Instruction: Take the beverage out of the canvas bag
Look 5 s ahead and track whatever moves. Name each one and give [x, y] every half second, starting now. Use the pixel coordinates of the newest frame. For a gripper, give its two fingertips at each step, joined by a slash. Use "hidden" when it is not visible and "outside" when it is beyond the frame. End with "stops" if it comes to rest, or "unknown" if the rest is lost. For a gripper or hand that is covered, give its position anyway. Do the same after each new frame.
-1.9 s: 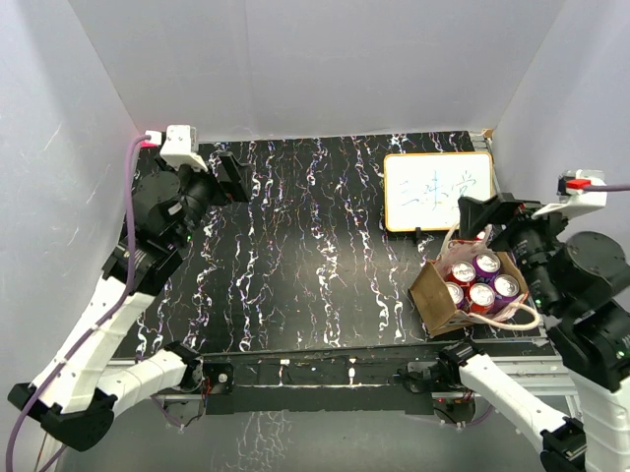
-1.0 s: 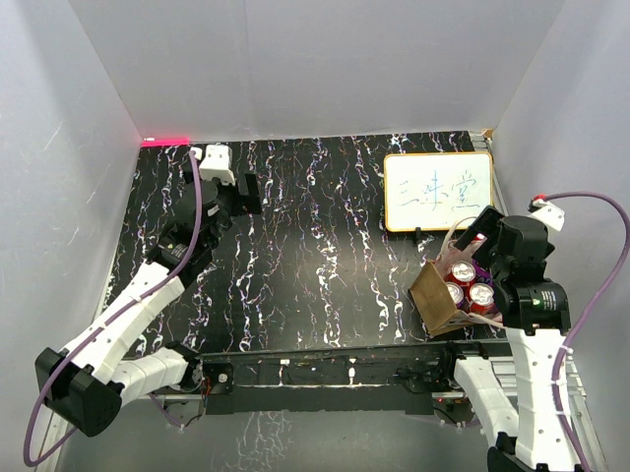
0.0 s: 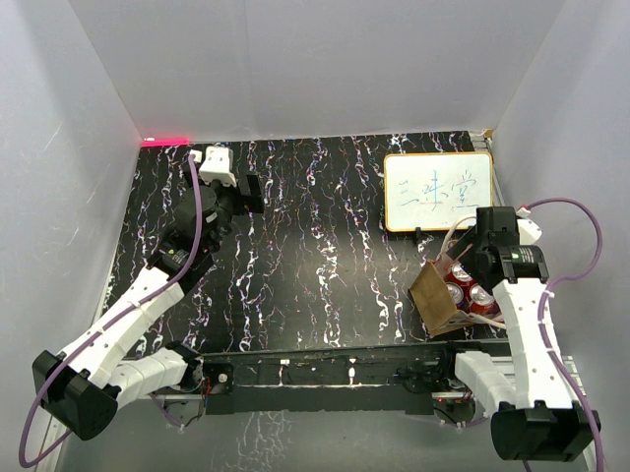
red cola can: [460, 276] [460, 276] [460, 276] [460, 276] [458, 276] [457, 273] [459, 269] [471, 258] [445, 230] [413, 228] [365, 247]
robot's right gripper: [457, 257]/[481, 280] [451, 253]/[472, 278] [454, 253]/[471, 282] [455, 260]/[471, 289] [453, 269]/[468, 293] [453, 268]/[468, 291] [456, 257]/[473, 281] [470, 249]/[492, 272] [457, 233]/[482, 246] [407, 221]/[429, 219] [364, 247]/[389, 244]

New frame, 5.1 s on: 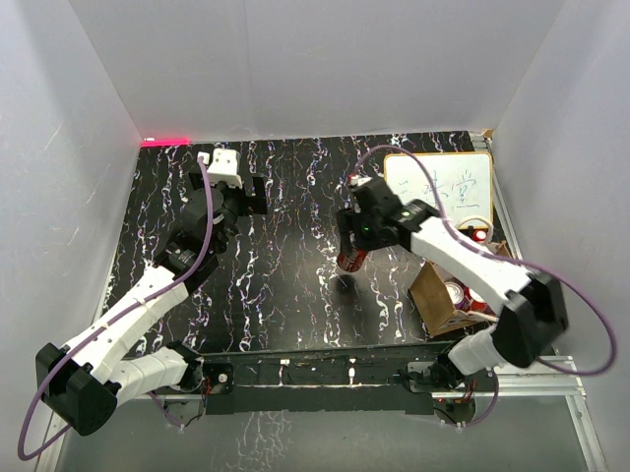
red cola can: [354, 252] [327, 234] stops
robot's right gripper: [343, 249]/[368, 244] [315, 230]/[340, 225] [314, 235]/[338, 229] [310, 229]/[344, 221] [360, 265]/[397, 262] [400, 246]/[440, 253] [446, 255]/[472, 272] [458, 265]/[478, 287] [444, 271]/[466, 297] [441, 280]/[462, 306] [436, 284]/[456, 310]

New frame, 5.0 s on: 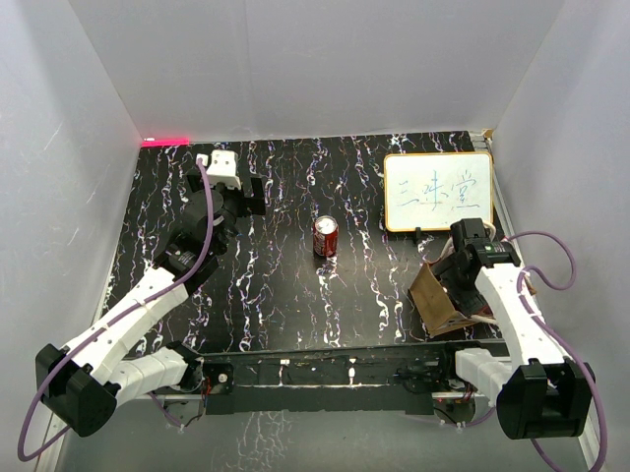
purple soda can: [451, 297] hidden hidden [455, 286] [460, 277] [464, 261] [409, 243] [368, 248] [358, 237] stops
robot's right gripper: [436, 283]/[456, 310] [436, 289]/[453, 312] [438, 281]/[454, 305] [446, 273]/[461, 299] [462, 262]/[477, 290] [464, 250]/[484, 272] [398, 237]/[418, 243] [355, 243]/[379, 246] [345, 233]/[370, 234] stops

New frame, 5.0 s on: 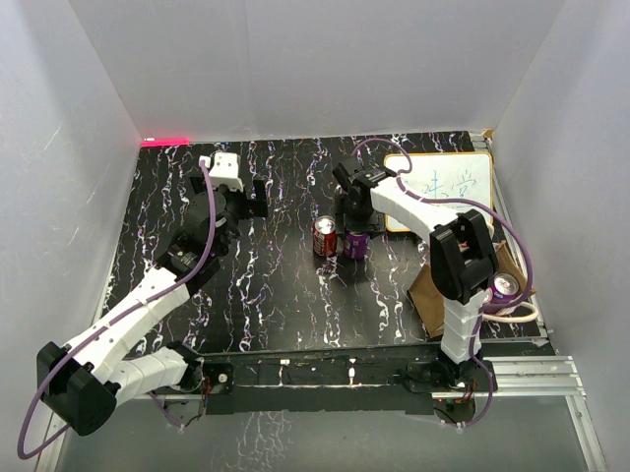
robot's right gripper: [345, 238]/[370, 237] [343, 238]/[371, 236] [342, 234]/[372, 232] [365, 215]/[400, 214] [398, 252]/[440, 252] [467, 229]/[505, 244] [505, 243]/[531, 264] [496, 254]/[516, 275] [489, 260]/[512, 284] [473, 256]/[495, 279] [477, 259]/[498, 280]

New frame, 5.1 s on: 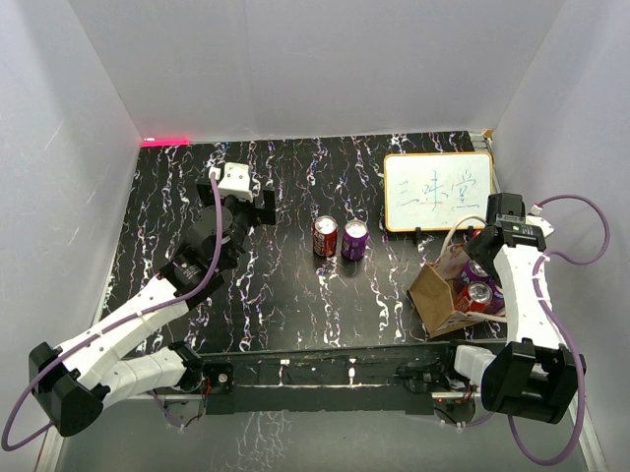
purple soda can: [474, 273] [474, 273] [475, 270] [476, 269] [475, 269] [476, 267] [486, 251] [481, 220] [437, 199] [369, 218] [327, 250]
robot's left gripper: [228, 182]/[270, 188] [229, 183]/[270, 188] [229, 183]/[270, 188] [229, 183]/[270, 188] [229, 183]/[270, 188] [229, 183]/[270, 188] [232, 184]/[274, 190] [234, 184]/[275, 190] [234, 185]/[275, 191] [236, 186]/[276, 193] [201, 183]/[243, 180]
robot's right gripper: [477, 259]/[497, 280] [471, 256]/[492, 279] [468, 257]/[490, 278] [464, 258]/[490, 283] [467, 262]/[487, 280] [471, 256]/[491, 275] [489, 241]/[511, 263] [487, 207]/[512, 226] [438, 182]/[460, 197] [349, 208]/[373, 212] [313, 247]/[339, 242]

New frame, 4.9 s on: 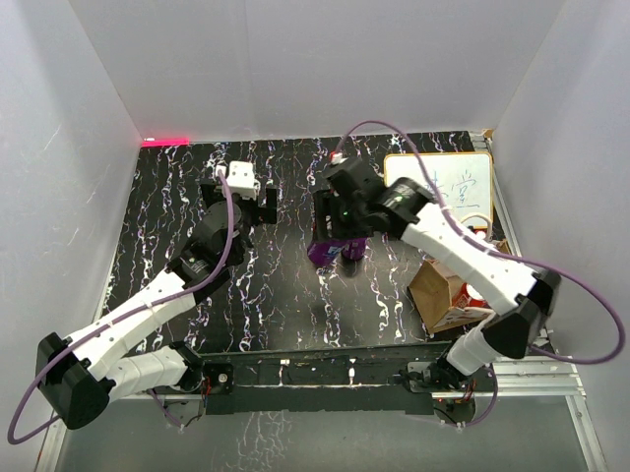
purple soda can: [328, 248] [323, 256] [320, 263] stops
robot's left gripper: [227, 185]/[267, 189] [186, 183]/[228, 176] [186, 183]/[228, 176] [187, 183]/[229, 175] [187, 183]/[229, 175] [188, 184]/[230, 176] [195, 185]/[236, 178] [198, 184]/[240, 179] [199, 185]/[241, 180] stops
robot's right gripper: [317, 237]/[343, 234] [311, 252]/[336, 247] [309, 259]/[332, 253] [303, 258]/[336, 250] [307, 242]/[343, 235] [369, 218]/[406, 221] [436, 229]/[469, 242] [451, 235]/[483, 251] [465, 246]/[496, 263] [470, 255]/[499, 272] [472, 265]/[498, 285]

